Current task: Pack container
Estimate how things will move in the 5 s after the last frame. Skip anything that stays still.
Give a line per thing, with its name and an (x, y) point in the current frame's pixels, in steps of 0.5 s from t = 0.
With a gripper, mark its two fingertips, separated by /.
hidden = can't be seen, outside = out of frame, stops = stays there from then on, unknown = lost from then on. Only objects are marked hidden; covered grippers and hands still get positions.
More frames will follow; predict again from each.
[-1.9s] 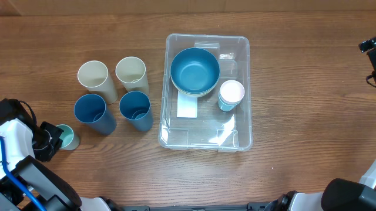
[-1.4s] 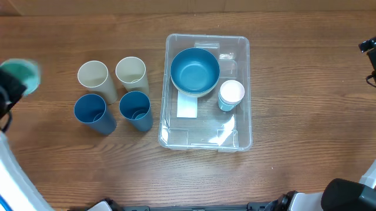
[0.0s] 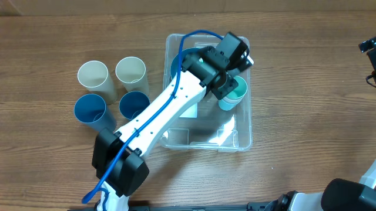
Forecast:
tall cream cup: (98, 81) (98, 81) (99, 83) (91, 71) (100, 49) (204, 95) (206, 106) stops
tall cream cup: (133, 76) (133, 76) (133, 76) (133, 76) (133, 76) hidden (133, 76) (133, 76) (133, 76) (127, 68) (120, 50)
robot's left gripper: (218, 75)/(227, 87) (66, 60)/(96, 52) (76, 95)/(97, 85) (78, 90)/(78, 90) (92, 39)/(92, 39) (193, 91)/(193, 91) (197, 98)/(197, 99) (184, 85)/(201, 93) (92, 67)/(117, 65) (118, 77)/(127, 76) (101, 47)/(101, 47)

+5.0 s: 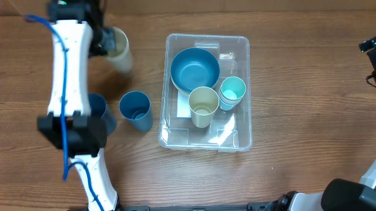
tall cream cup: (117, 50) (157, 56) (184, 79) (198, 97) (202, 99) stops
tall dark blue cup: (95, 113) (95, 113) (95, 113) (95, 113) (95, 113) (95, 113) (94, 114) (90, 107) (109, 76) (169, 108) (179, 116)
robot's left gripper: (104, 53)/(104, 53) (163, 60)/(163, 60) (180, 85)/(180, 85) (185, 93)/(185, 94) (182, 93)/(199, 99) (101, 70)/(130, 70) (65, 126)/(86, 112) (67, 126)/(68, 126) (106, 81)/(106, 81) (156, 111)/(156, 111) (164, 116)/(164, 116)

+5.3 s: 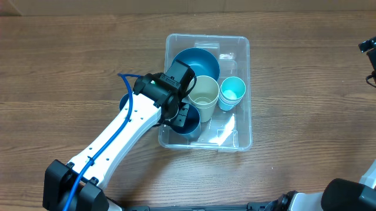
tall dark blue cup: (186, 121) (188, 121) (190, 122) (190, 122) (190, 122) (190, 122) (190, 122) (191, 123) (192, 123) stops
tall dark blue cup: (136, 111) (136, 111) (136, 111) (131, 104) (147, 101) (194, 109) (187, 114) (189, 118) (192, 121) (194, 122) (195, 122)
robot's left gripper: (173, 119)/(173, 119) (162, 104)/(177, 107) (95, 100)/(118, 95) (121, 115)/(124, 115) (120, 71)/(120, 71) (180, 105)/(180, 105) (171, 110)/(171, 110) (173, 110)/(177, 111) (110, 76)/(144, 75) (45, 75)/(87, 60) (45, 75)/(87, 60)

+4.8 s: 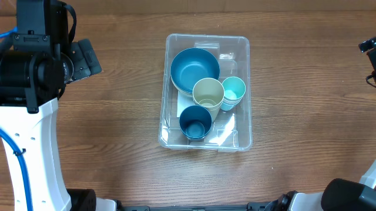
robot's left gripper: (45, 75)/(87, 60) (45, 75)/(87, 60) (45, 75)/(87, 60) (45, 75)/(87, 60) (45, 75)/(87, 60) (45, 75)/(87, 60) (38, 54)/(85, 47) (79, 132)/(115, 129) (95, 136)/(126, 135) stops
robot's right gripper: (365, 47)/outside (308, 21)/(337, 44) (293, 66)/(328, 78) (276, 125)/(305, 133) (269, 131)/(296, 138) stops

